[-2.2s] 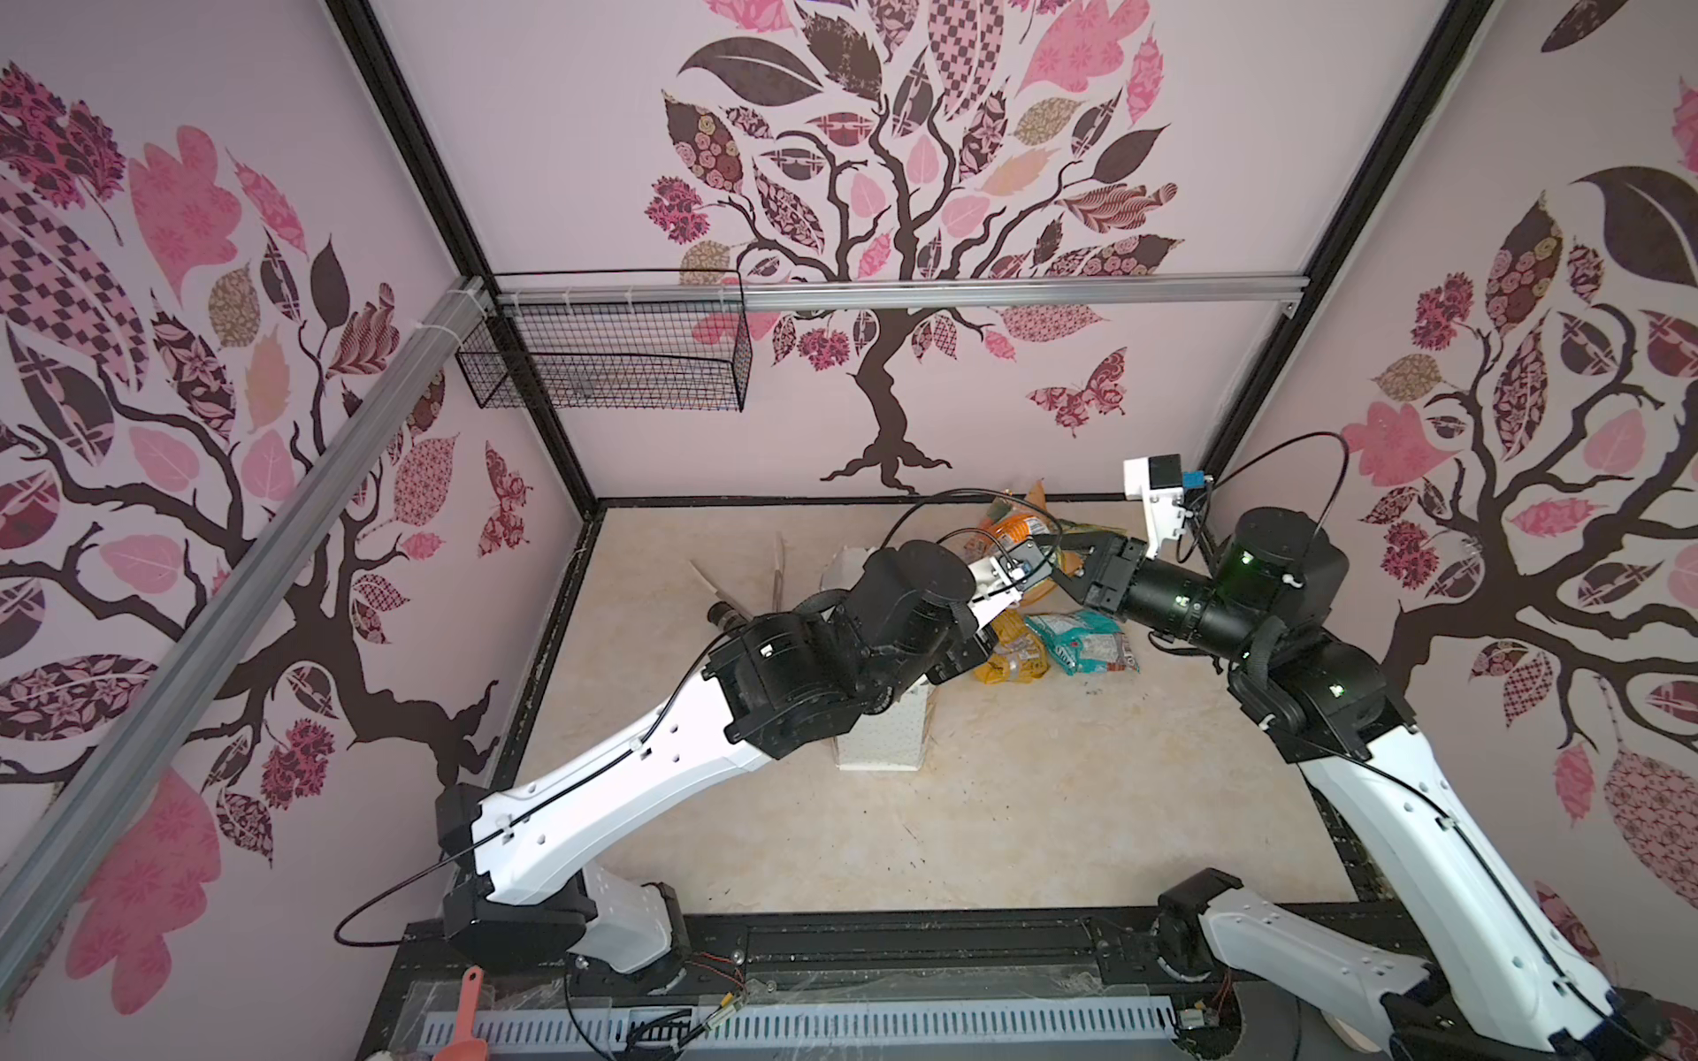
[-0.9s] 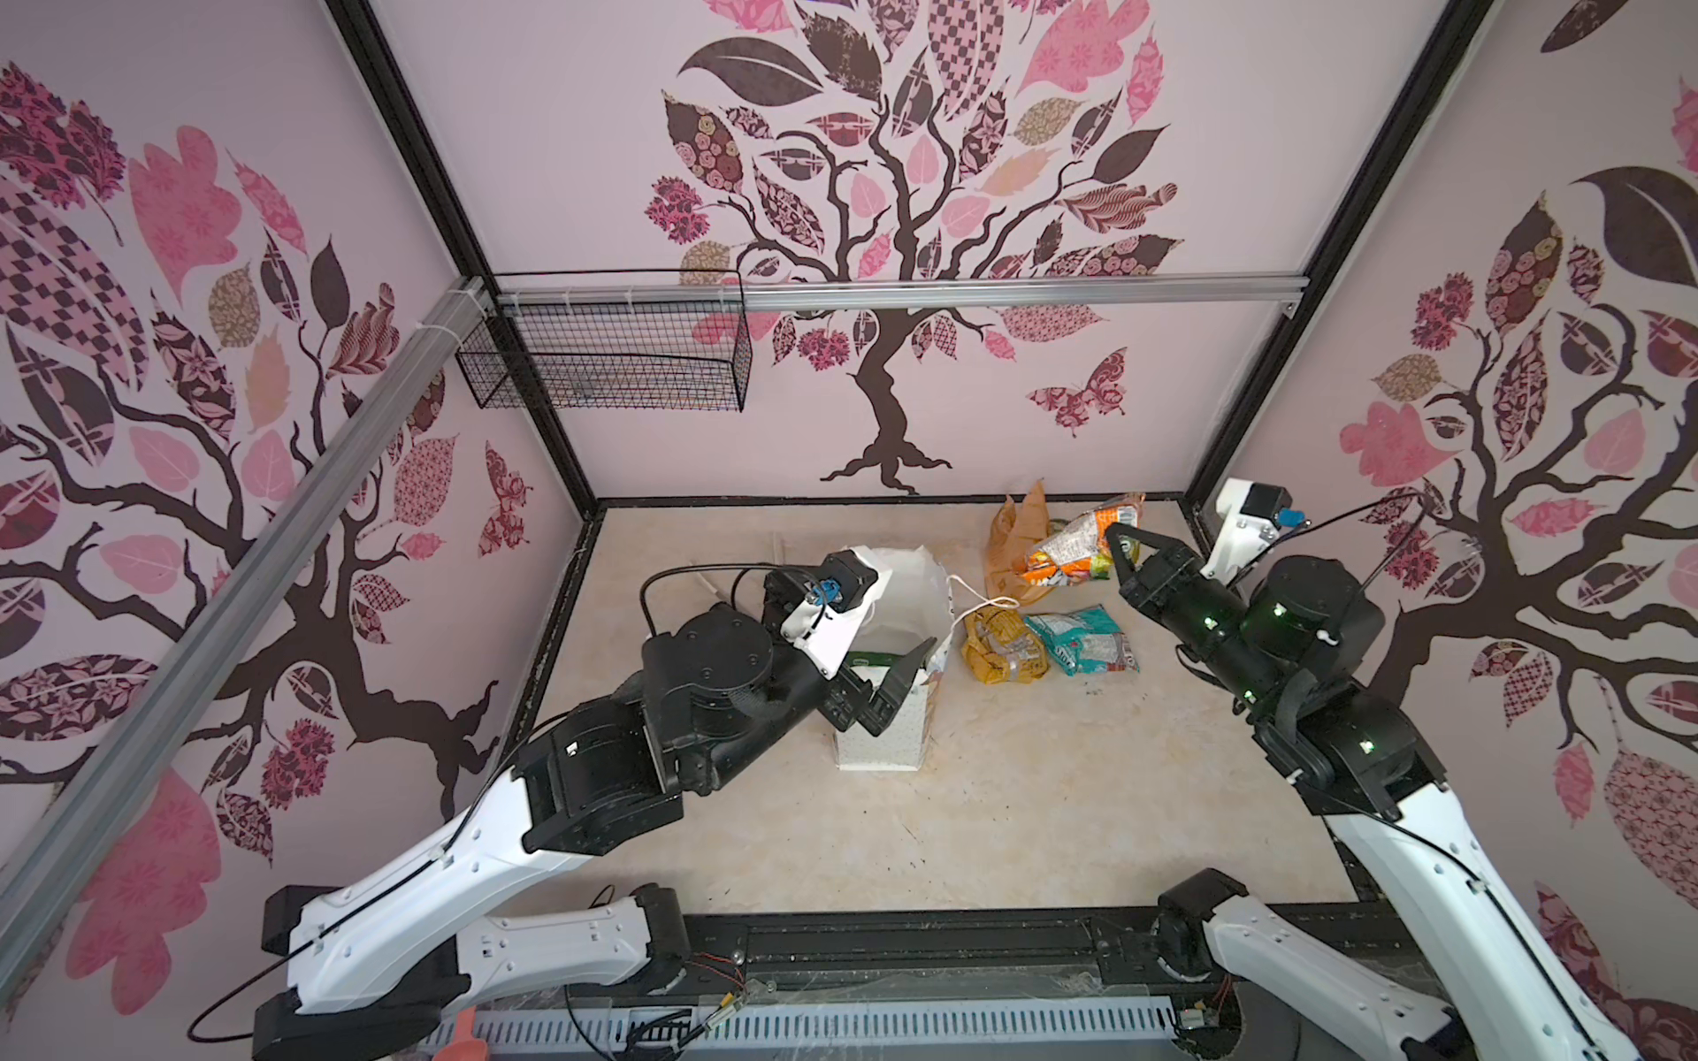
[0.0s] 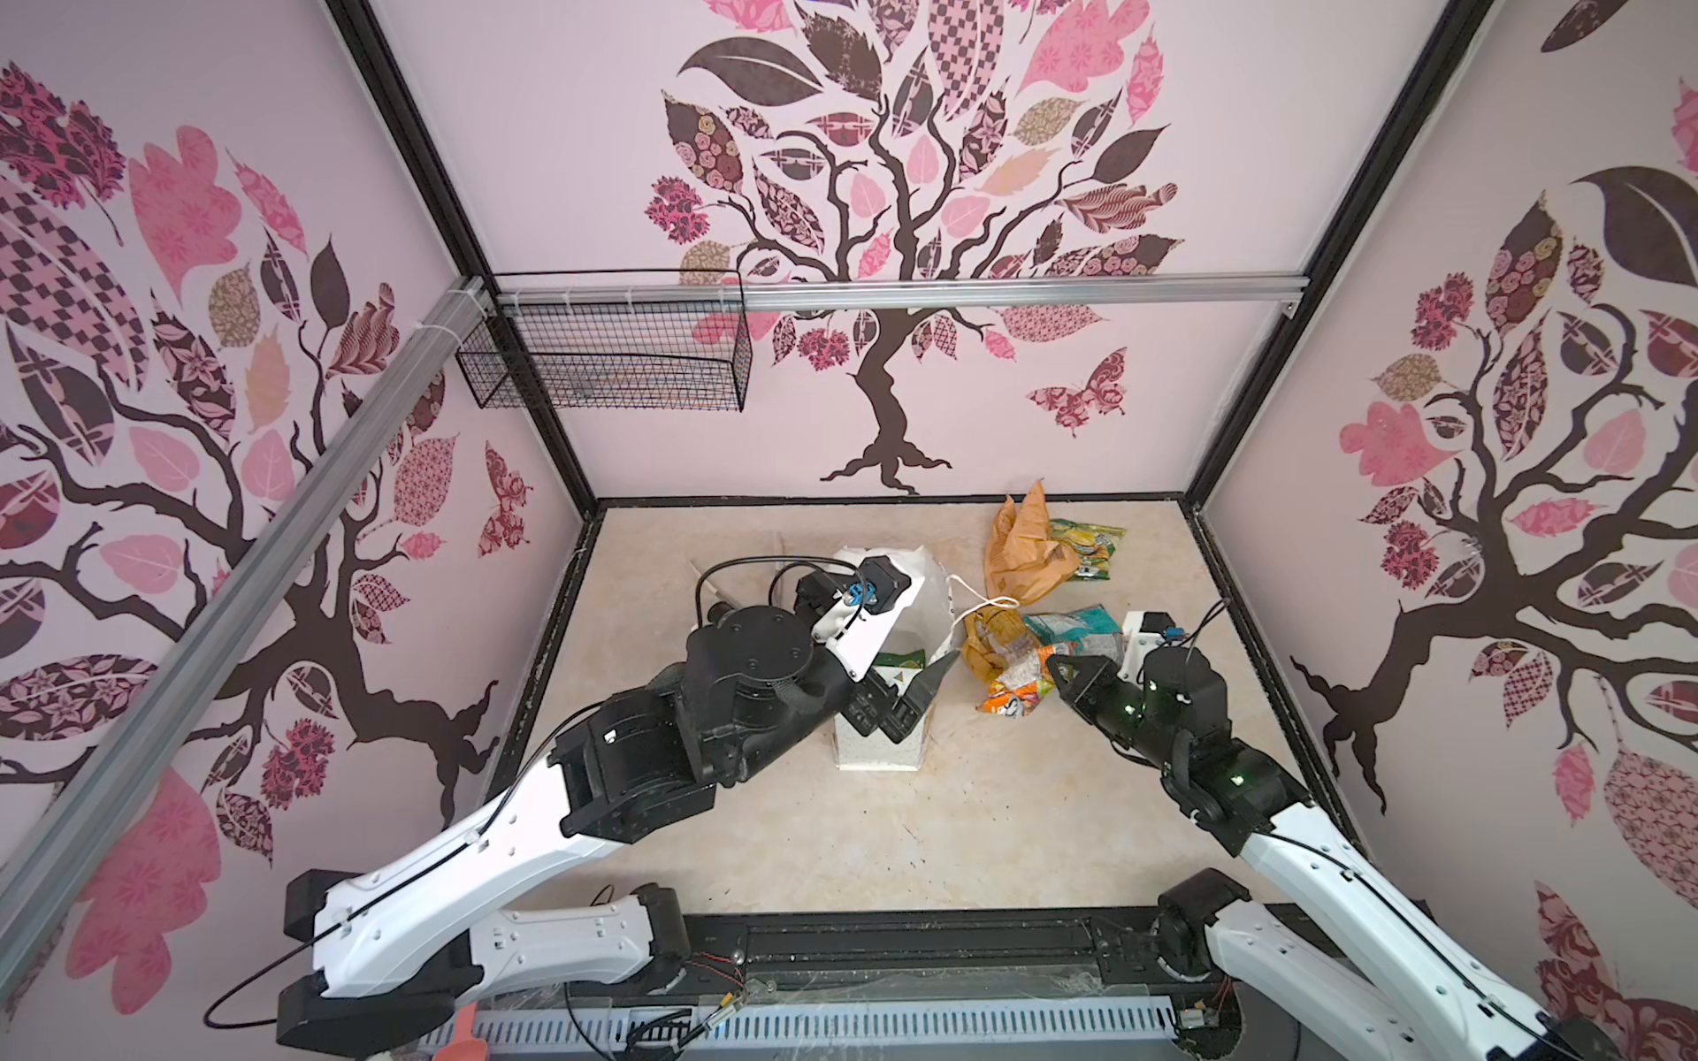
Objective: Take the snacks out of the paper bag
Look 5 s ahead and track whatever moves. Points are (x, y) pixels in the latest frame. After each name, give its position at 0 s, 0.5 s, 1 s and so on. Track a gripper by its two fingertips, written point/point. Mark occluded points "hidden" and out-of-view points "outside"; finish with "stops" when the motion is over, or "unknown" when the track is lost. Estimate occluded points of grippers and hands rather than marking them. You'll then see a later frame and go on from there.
orange snack packet: (1019, 684) (1002, 707) (993, 729) (1002, 738) stops
robot's left gripper: (884, 583)/(958, 655) (891, 586)/(964, 656) (889, 585)/(963, 654) (896, 587)/(969, 655) (881, 558)/(961, 617) (878, 510)/(960, 546) (894, 538)/(952, 553) (897, 580)/(936, 588) (886, 620)/(919, 628) (884, 640)/(915, 648) (879, 656)/(913, 665)
robot's right gripper: (1050, 659)/(1053, 662) (1025, 684)/(1028, 688) (1033, 724)/(1041, 732) (1037, 707)/(1079, 742) (1048, 621)/(1078, 649) (1008, 588)/(1027, 604) (1009, 600)/(1027, 609) (1008, 602)/(1028, 613) stops

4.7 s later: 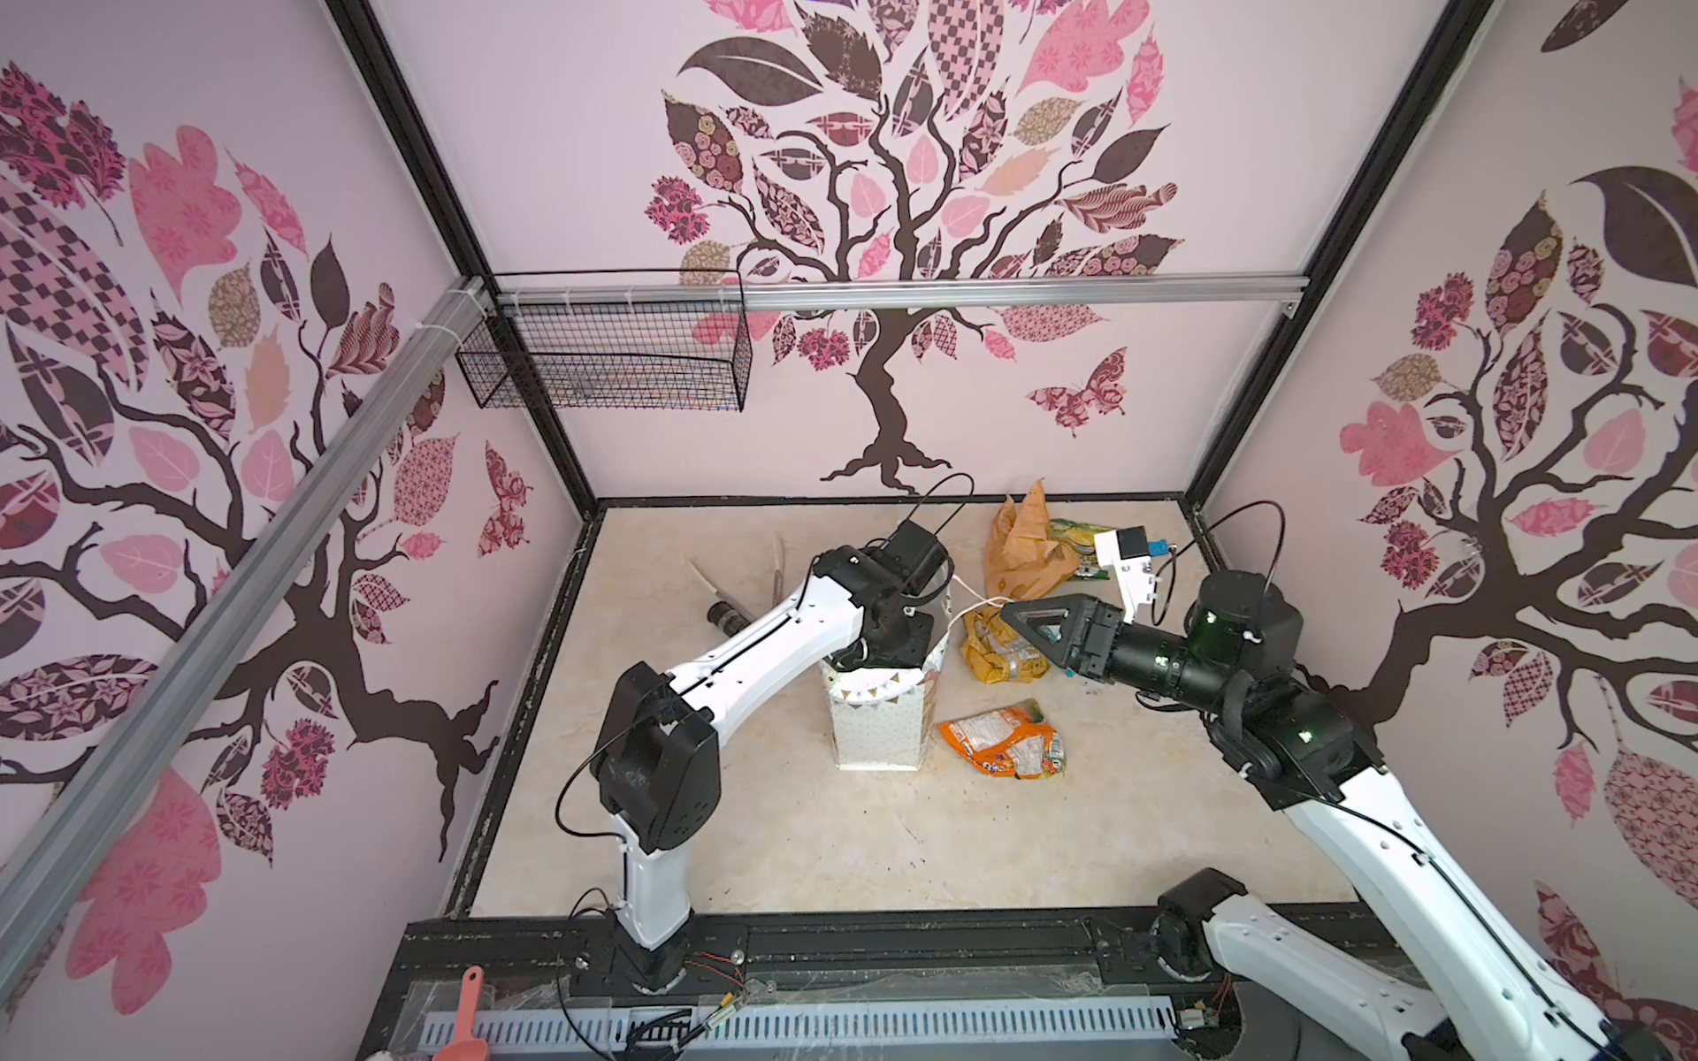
white paper bag: (883, 663) (883, 663) (886, 666) (886, 666) (886, 666) (882, 666) (877, 666) (874, 679) (878, 691) (878, 707) (878, 714)
robot's left gripper: (883, 645)/(915, 653) (877, 658)/(917, 669) (875, 673)/(918, 687) (876, 686)/(914, 698) (893, 687)/(896, 688) (889, 682)/(891, 682) (888, 661)/(890, 662) (890, 641)/(892, 642) stops
robot's right gripper: (1002, 611)/(1025, 624) (1003, 611)/(1025, 624) (1003, 611)/(1026, 624) (1003, 612)/(1026, 626) (1003, 613)/(1026, 627) (999, 612)/(1024, 628) (994, 609)/(1022, 627) (989, 613)/(1019, 635) (949, 642)/(986, 662) (935, 637)/(971, 659) (920, 666)/(959, 686)

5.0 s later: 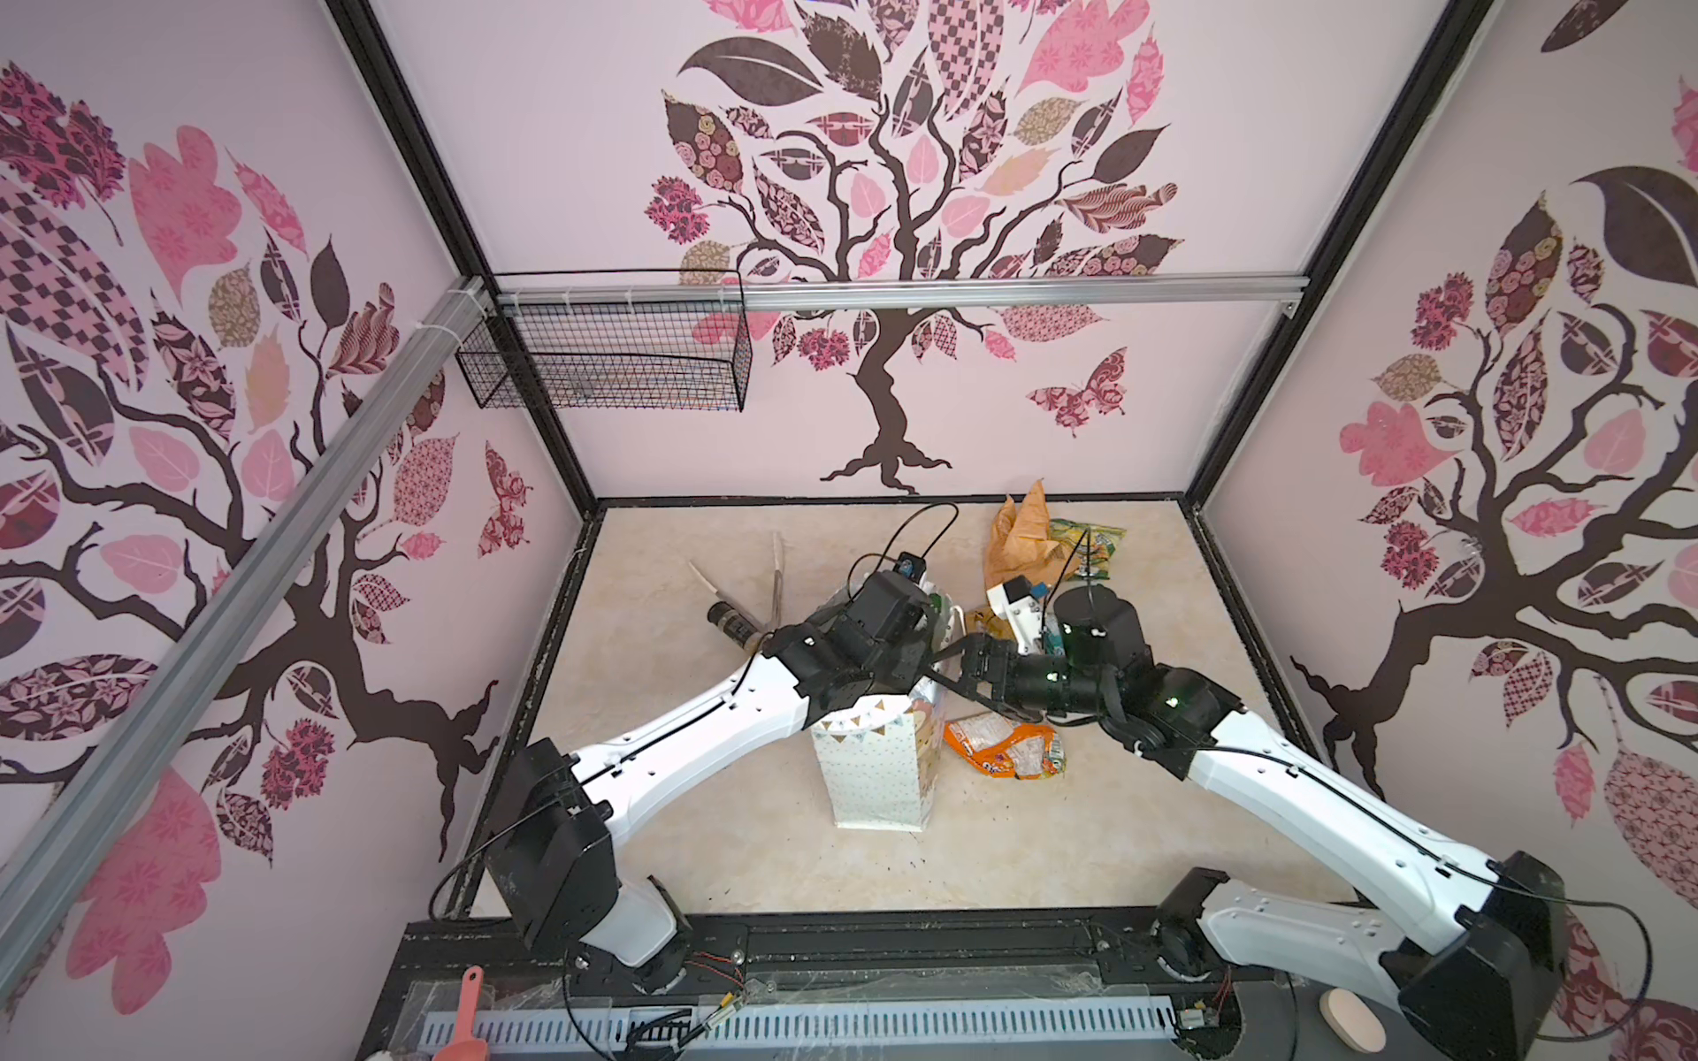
green Fox's candy packet: (899, 663) (902, 655) (907, 634) (910, 618) (912, 592) (917, 559) (924, 537) (930, 541) (934, 541) (934, 537) (951, 511)
robot's left gripper: (900, 636)/(902, 637) (903, 631)/(905, 632) (908, 621)/(910, 622) (905, 603)/(907, 604) (904, 587)/(906, 588) (904, 550)/(906, 551) (910, 520)/(912, 521) (926, 530)/(928, 531) (929, 532)/(931, 533) (914, 517)/(935, 525) (892, 527)/(935, 563)
robot's right gripper: (920, 666)/(958, 686) (924, 689)/(968, 704) (924, 685)/(967, 700) (940, 645)/(987, 657) (958, 623)/(1009, 631) (980, 598)/(1034, 600) (980, 570)/(1026, 557) (943, 566)/(968, 559) (940, 571)/(950, 569) (942, 571)/(950, 569) (958, 538)/(966, 538)

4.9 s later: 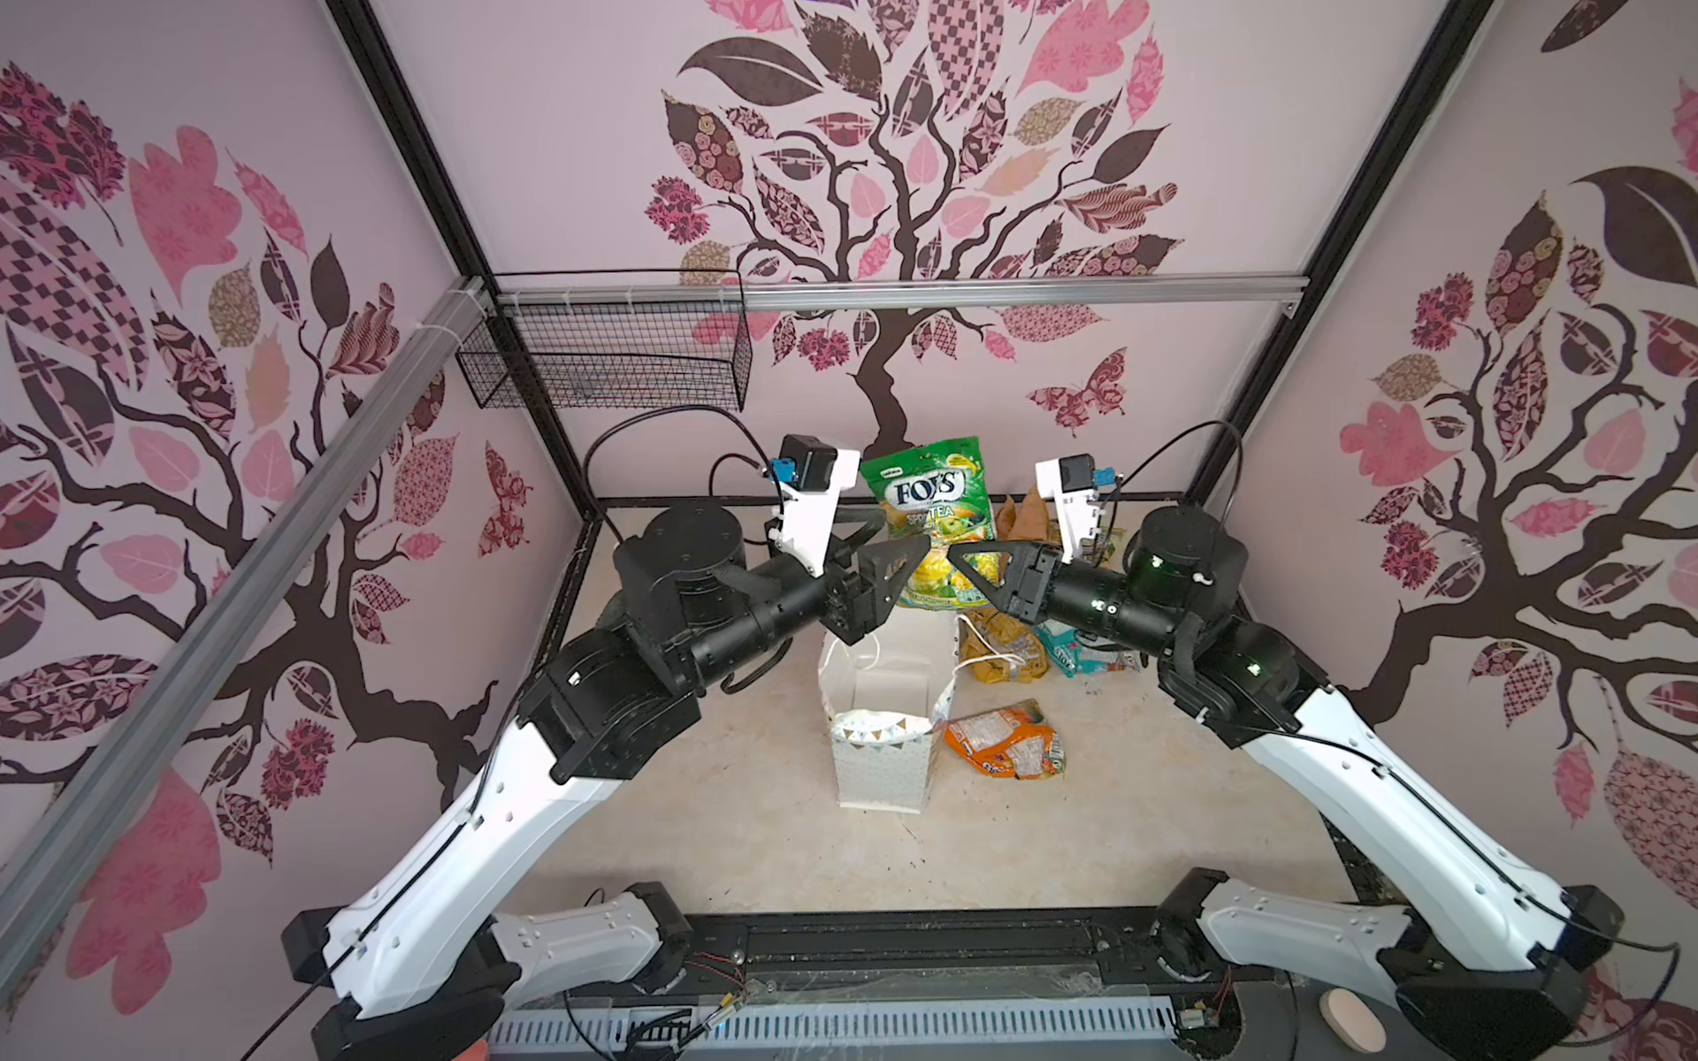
green Fox's candy packet: (934, 523) (1019, 464) (1069, 544) (1120, 623) (1117, 687) (1112, 711) (1114, 724) stops
robot's left gripper: (890, 517)/(931, 543) (896, 565)/(949, 647) (900, 602)/(946, 684) (903, 609)/(948, 691) (909, 612)/(954, 693) (909, 614)/(954, 694) (908, 612)/(954, 691) (828, 562)/(900, 627) (693, 575)/(787, 604) (659, 639)/(744, 653) (628, 657)/(708, 654)
robot's right gripper: (949, 552)/(958, 552) (1025, 492)/(1035, 495) (1079, 547)/(1092, 552) (1118, 634)/(1131, 645) (1114, 693)/(1119, 707) (1105, 700)/(1111, 733) (1102, 709)/(1125, 767) (1139, 673)/(1170, 733) (1157, 650)/(1214, 692) (1136, 646)/(1199, 675) (1120, 646)/(1183, 665)

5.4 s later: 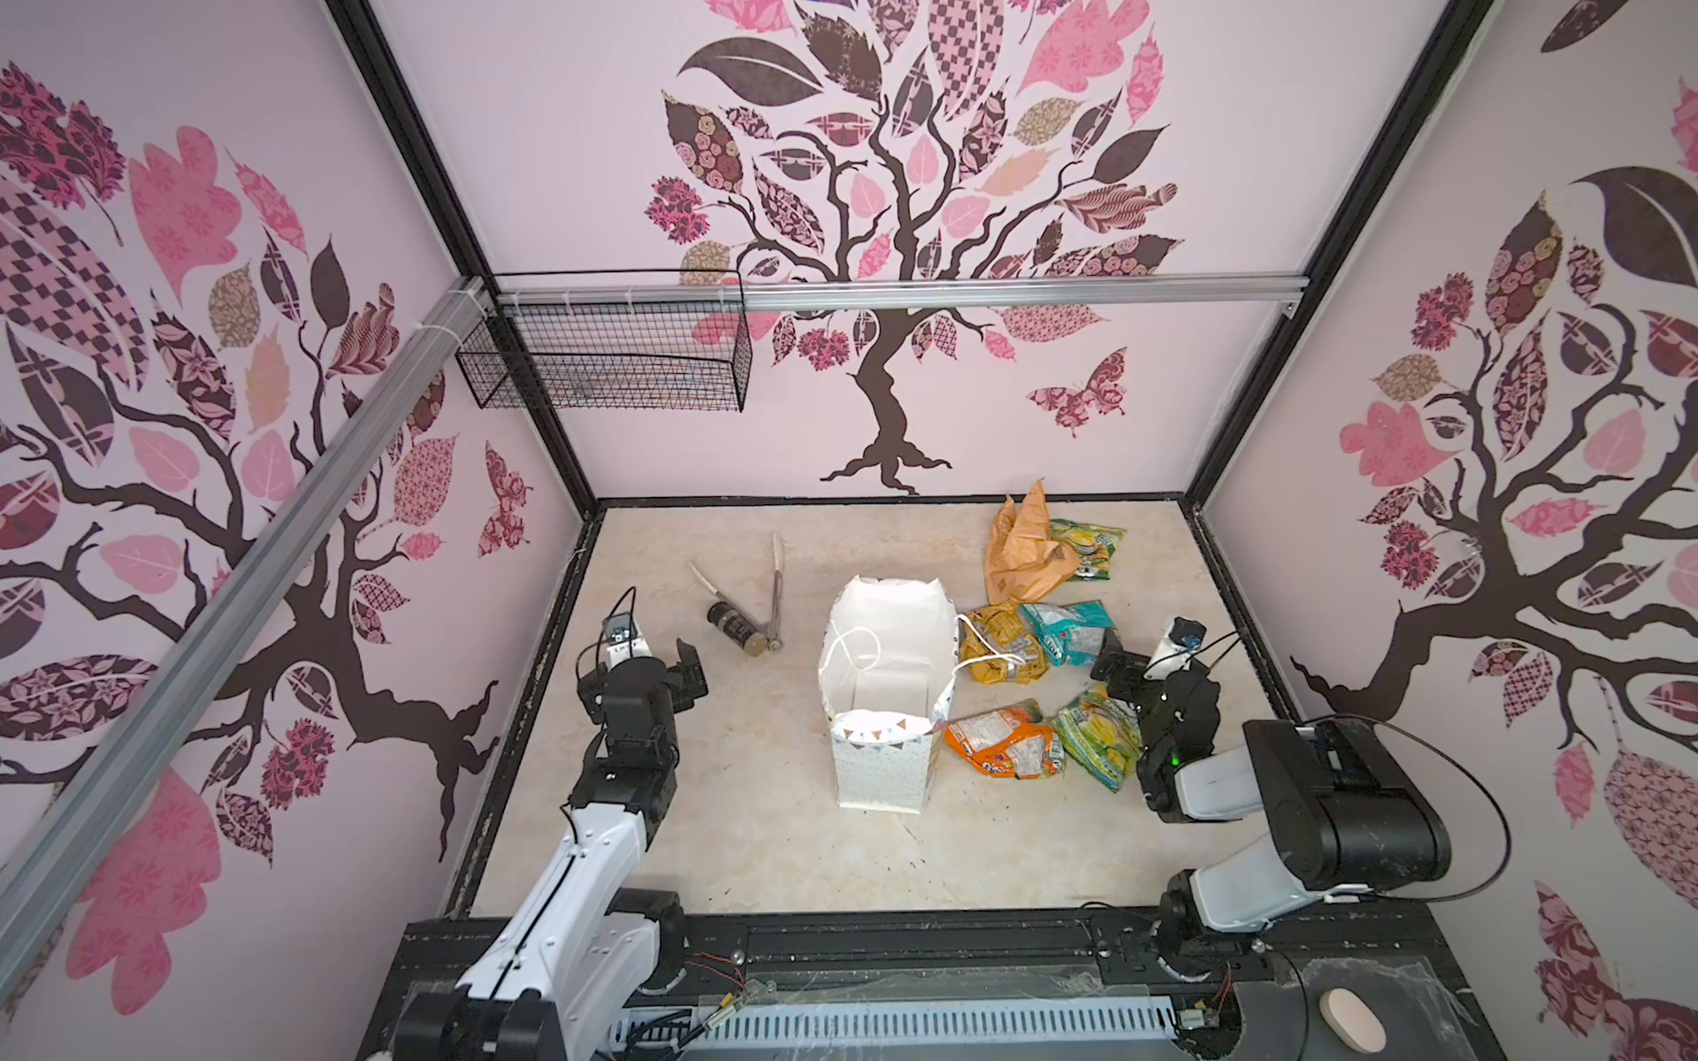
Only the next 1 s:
robot's left gripper: (610, 663)/(681, 643) (646, 657)/(710, 646) (649, 645)/(713, 636)

